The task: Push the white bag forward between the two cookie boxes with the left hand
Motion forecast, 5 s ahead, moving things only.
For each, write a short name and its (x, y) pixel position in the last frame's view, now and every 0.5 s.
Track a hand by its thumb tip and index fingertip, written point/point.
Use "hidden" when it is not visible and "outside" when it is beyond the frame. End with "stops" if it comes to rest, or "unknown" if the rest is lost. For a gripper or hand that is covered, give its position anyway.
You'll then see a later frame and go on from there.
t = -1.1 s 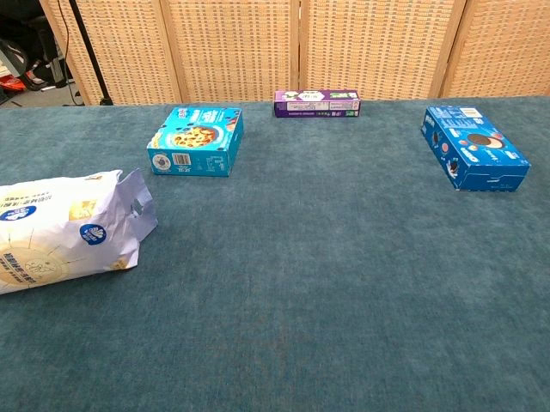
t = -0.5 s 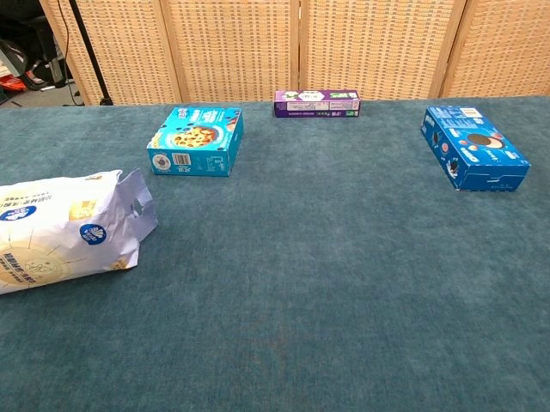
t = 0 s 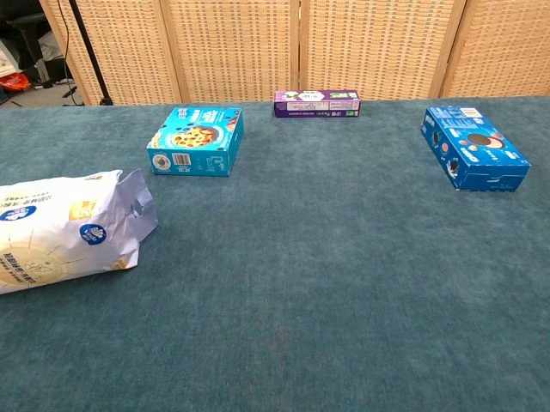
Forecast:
white tissue bag: (42, 231) (100, 226) (205, 221) (278, 227) (298, 233) (298, 233) (298, 233) (298, 233) (298, 233) (310, 193) (318, 166)
left robot hand: outside (15, 214)/(44, 125) (131, 212)/(159, 122) (203, 213)/(230, 128) (212, 196)/(246, 97) (186, 203)/(258, 92) (174, 259)/(266, 170) (194, 310)/(273, 318) (254, 318)/(319, 338) (286, 245)/(333, 262) (303, 208)/(342, 222)

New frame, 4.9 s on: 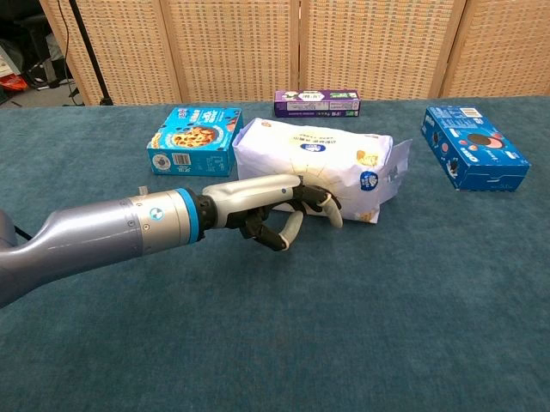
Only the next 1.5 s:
white tissue bag: (317, 169) (322, 154) (324, 132) (325, 129)
left robot hand: (300, 213)/(339, 227) (317, 190)/(352, 203) (317, 150)/(345, 163) (315, 124)/(344, 135)

